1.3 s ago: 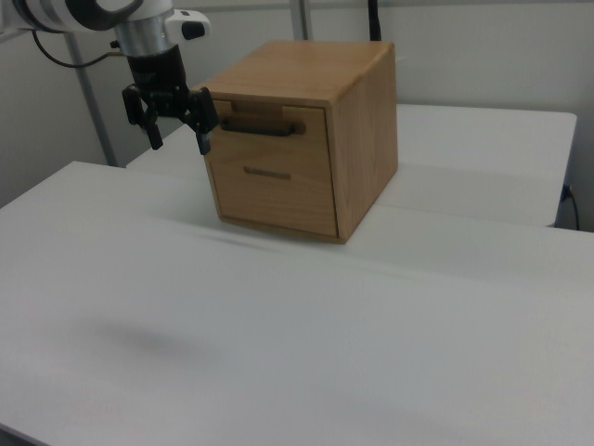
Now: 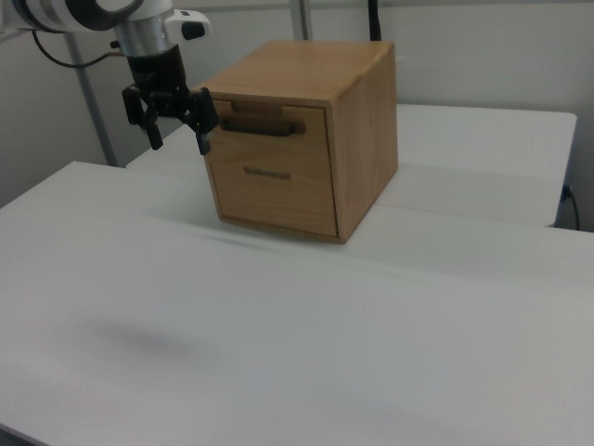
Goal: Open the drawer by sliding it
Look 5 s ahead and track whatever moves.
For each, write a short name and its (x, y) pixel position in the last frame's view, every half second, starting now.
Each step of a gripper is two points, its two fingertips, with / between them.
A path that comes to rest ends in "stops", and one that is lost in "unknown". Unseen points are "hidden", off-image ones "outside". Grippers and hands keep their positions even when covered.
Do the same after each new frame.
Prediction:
gripper: (206, 153)/(162, 148) (206, 153)/(162, 149) (206, 154)/(162, 149) (206, 154)/(162, 149) (204, 156)/(162, 150) (202, 158)/(160, 152) (196, 156)/(173, 135) (224, 144)/(222, 114) (247, 148)/(250, 128) (260, 152)/(263, 131) (263, 150)/(267, 129)

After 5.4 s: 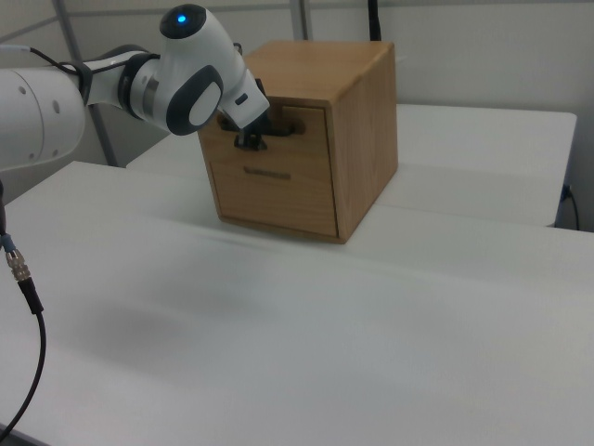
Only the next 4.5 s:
wooden drawer with black handle: (265, 138) (260, 143) (254, 149) (246, 156) (234, 165) (222, 173) (216, 178) stops
gripper: (264, 148)/(267, 127) (262, 139)/(263, 132) (253, 145)/(254, 138) (231, 160)/(232, 154) (211, 173)/(213, 167) (191, 184)/(193, 179) (180, 191)/(182, 185) (164, 191)/(170, 166) (165, 178)/(155, 152) (191, 172)/(154, 164)

